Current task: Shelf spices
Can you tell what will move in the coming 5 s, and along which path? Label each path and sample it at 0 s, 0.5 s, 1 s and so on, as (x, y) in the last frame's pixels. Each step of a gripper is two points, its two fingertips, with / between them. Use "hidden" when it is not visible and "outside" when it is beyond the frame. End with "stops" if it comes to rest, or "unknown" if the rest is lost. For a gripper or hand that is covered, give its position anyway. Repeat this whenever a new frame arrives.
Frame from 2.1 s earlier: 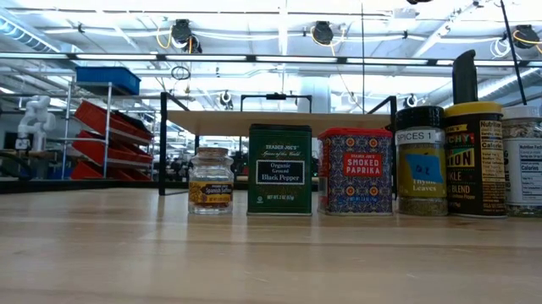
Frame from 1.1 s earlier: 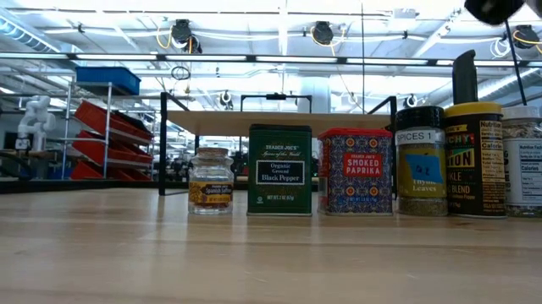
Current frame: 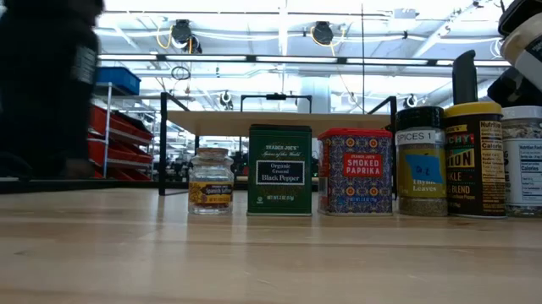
furikake seasoning jar: (535, 57) (534, 66) (532, 70) (529, 22) (512, 6) (505, 3) (494, 28) (479, 76) (456, 129) stops
robot's right gripper: outside/(528, 90) outside/(519, 93) outside/(521, 114) outside/(523, 53) outside outside outside/(418, 22) (471, 69)/(377, 104) (453, 140)/(360, 151) (453, 34)/(355, 84) outside

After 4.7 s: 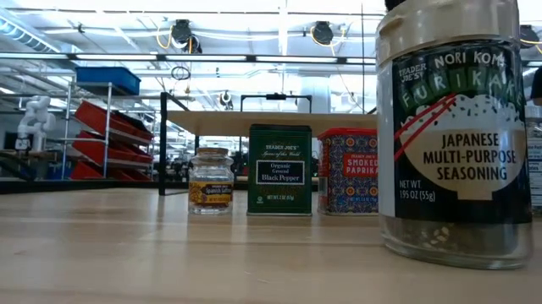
robot's left gripper: outside outside outside (246, 66)/(227, 51) (227, 99)/(210, 79) (230, 142)/(215, 140) (226, 150)/(214, 153) (225, 159)/(213, 167) (225, 167)/(214, 177) stops
robot's right gripper: outside outside/(414, 11) (467, 65)/(476, 77) (459, 93)/(464, 100) (441, 71)/(442, 78) (435, 60)/(435, 68) stops

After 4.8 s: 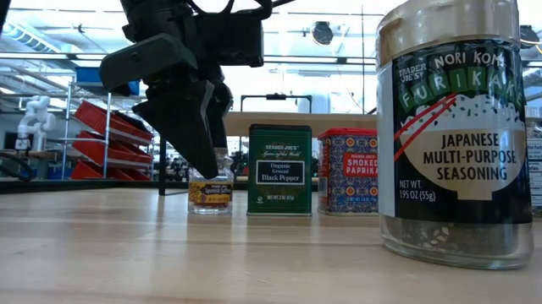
small glass saffron jar: (211, 181) (207, 165) (202, 149) (203, 118) (217, 48) (217, 50) (213, 68) (212, 77) (206, 89) (202, 96) (202, 95)
robot's left gripper: (226, 170)/(213, 178) (224, 171)/(215, 177) (221, 167)/(211, 172) (220, 109)/(208, 105) (232, 35)/(224, 28) (225, 46)/(216, 46) (222, 65)/(214, 64) (220, 71)/(211, 68) (214, 86)/(204, 83) (211, 92)/(200, 89) (211, 92)/(200, 89)
robot's right gripper: (435, 60)/(435, 68) (435, 60)/(435, 68) (435, 60)/(435, 68) (435, 60)/(435, 68) (433, 59)/(432, 67) (429, 55)/(429, 65) (421, 53)/(423, 62) (404, 50)/(409, 59) (386, 46)/(390, 54) (371, 42)/(376, 48) (365, 44)/(371, 48)

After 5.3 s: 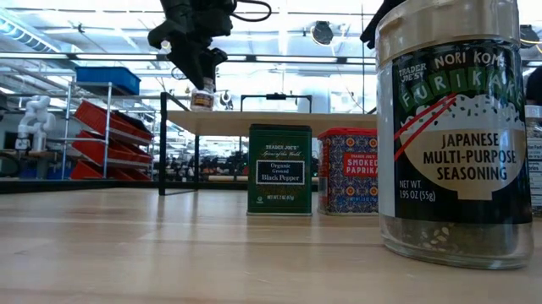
robot's left gripper: (212, 91)/(201, 88) (213, 97)/(203, 94) (213, 99)/(201, 96) (215, 97)/(205, 94) (218, 81)/(207, 76) (231, 23)/(225, 15) (229, 5)/outside (260, 27)/(253, 3) (258, 86)/(257, 72) (248, 51)/(250, 44) (237, 25)/(242, 15)
robot's right gripper: (362, 40)/(368, 46) (362, 41)/(368, 46) (362, 41)/(368, 46) (362, 41)/(368, 46) (363, 36)/(364, 45) (368, 3)/(362, 20) outside/(412, 25) (455, 16)/(429, 52) (407, 6)/(380, 40) (390, 53)/(364, 77) (373, 65)/(351, 87)

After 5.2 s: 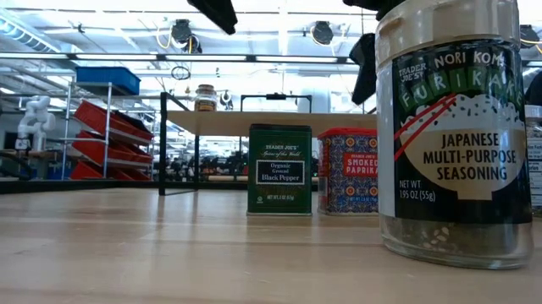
robot's left gripper: (234, 34)/(235, 25) outside outside outside (229, 11)/outside (240, 9)/outside outside (203, 2)/outside (202, 5)/outside (238, 67)/(232, 46) (257, 115)/(257, 100)
robot's right gripper: (382, 85)/(355, 103) (388, 89)/(360, 108) (410, 63)/(386, 88) (423, 68)/(400, 94) (489, 75)/(455, 101) (483, 82)/(446, 101) (475, 101)/(437, 114) (477, 113)/(442, 124) (468, 122)/(435, 131) (460, 120)/(428, 129) (464, 121)/(431, 130)

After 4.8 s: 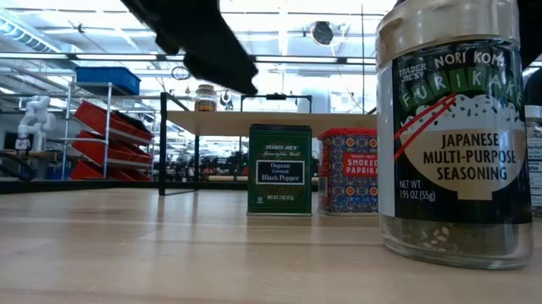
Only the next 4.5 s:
green black pepper tin: (279, 170) (279, 170) (282, 170) (283, 159) (274, 98) (261, 40) (264, 26) (271, 18) stops
robot's left gripper: (258, 95)/(257, 77) (258, 135)/(258, 130) (270, 153)/(273, 155) (273, 155)/(276, 156) (270, 115)/(271, 109) (250, 30)/(249, 15) (253, 19)/(256, 6) (257, 13)/(261, 0) stops
robot's right gripper: (463, 121)/(430, 129) (464, 121)/(431, 129) (466, 117)/(434, 126) (439, 91)/(406, 105) (360, 51)/(340, 75) (306, 22)/(296, 52) (285, 16)/(281, 45) (272, 8)/(269, 37) (266, 11)/(265, 32) (266, 17)/(265, 27)

